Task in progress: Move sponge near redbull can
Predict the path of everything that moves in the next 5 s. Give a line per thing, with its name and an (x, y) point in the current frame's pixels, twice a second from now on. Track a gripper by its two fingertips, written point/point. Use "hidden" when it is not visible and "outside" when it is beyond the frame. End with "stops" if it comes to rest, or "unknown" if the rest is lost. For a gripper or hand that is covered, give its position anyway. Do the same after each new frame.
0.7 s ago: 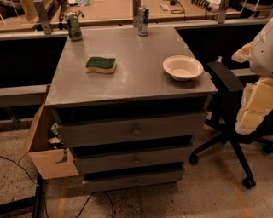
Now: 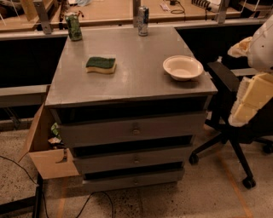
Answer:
robot gripper with yellow fingers: (234, 123)/(230, 52) (213, 92)/(215, 30) (190, 75)/(199, 21) (167, 64)/(183, 20) (159, 59)/(178, 18) (149, 63)/(170, 26) (137, 66)/(158, 32) (124, 68)/(143, 37) (110, 70)/(129, 42) (103, 74)/(119, 48) (101, 71)/(113, 53)

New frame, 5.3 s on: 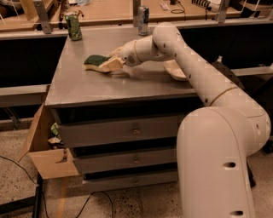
green and yellow sponge: (99, 63) (114, 54) (131, 47) (135, 48) (139, 43) (143, 35) (146, 32) (149, 35) (150, 39) stops
robot gripper with yellow fingers: (101, 68)/(110, 54) (115, 59)/(123, 46) (129, 54)/(139, 43) (132, 54)/(143, 43) (135, 49)/(146, 39) (139, 41)/(148, 31) (142, 37)/(152, 28) (142, 39)/(154, 30) (140, 42)/(157, 30) (138, 40)/(156, 27) (144, 32)/(164, 21)

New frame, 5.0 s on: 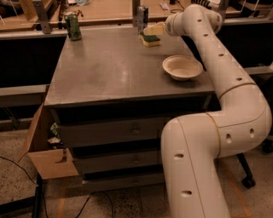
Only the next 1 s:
robot gripper with yellow fingers: (144, 32)/(164, 21) (165, 18)/(181, 10) (186, 8)/(200, 1)

